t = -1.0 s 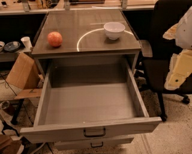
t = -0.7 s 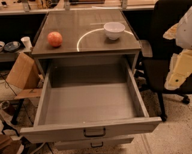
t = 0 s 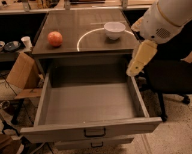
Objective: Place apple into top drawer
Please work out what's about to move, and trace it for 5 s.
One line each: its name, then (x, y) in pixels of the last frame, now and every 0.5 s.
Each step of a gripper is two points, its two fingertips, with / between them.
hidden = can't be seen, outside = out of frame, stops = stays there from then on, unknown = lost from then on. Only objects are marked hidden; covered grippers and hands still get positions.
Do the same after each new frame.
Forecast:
red apple: (55, 39) (55, 39) (55, 39) (55, 39) (55, 39) (55, 39) (55, 39) (55, 39) (55, 39) (55, 39) (50, 40)
robot gripper with yellow fingers: (131, 74)/(132, 28) (86, 64)/(96, 23) (58, 58)/(72, 20) (58, 58)/(72, 21) (58, 55)/(69, 25) (60, 52)/(69, 28) (59, 51)/(67, 29) (55, 50)/(63, 29) (48, 49)/(56, 29) (43, 48)/(54, 32) (42, 46)/(48, 35)

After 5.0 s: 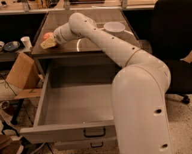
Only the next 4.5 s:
red apple: (50, 40) (54, 39) (62, 42) (74, 49) (83, 62) (88, 78) (91, 89) (93, 96) (89, 105) (83, 114)
robot gripper with yellow fingers: (42, 46)/(48, 35) (47, 45)/(52, 35) (55, 48)/(59, 37) (67, 56)/(71, 45) (76, 68)/(80, 57) (83, 82)/(86, 72) (86, 93)/(89, 83) (88, 99)/(90, 90) (87, 100)/(92, 86) (86, 100)/(94, 80)

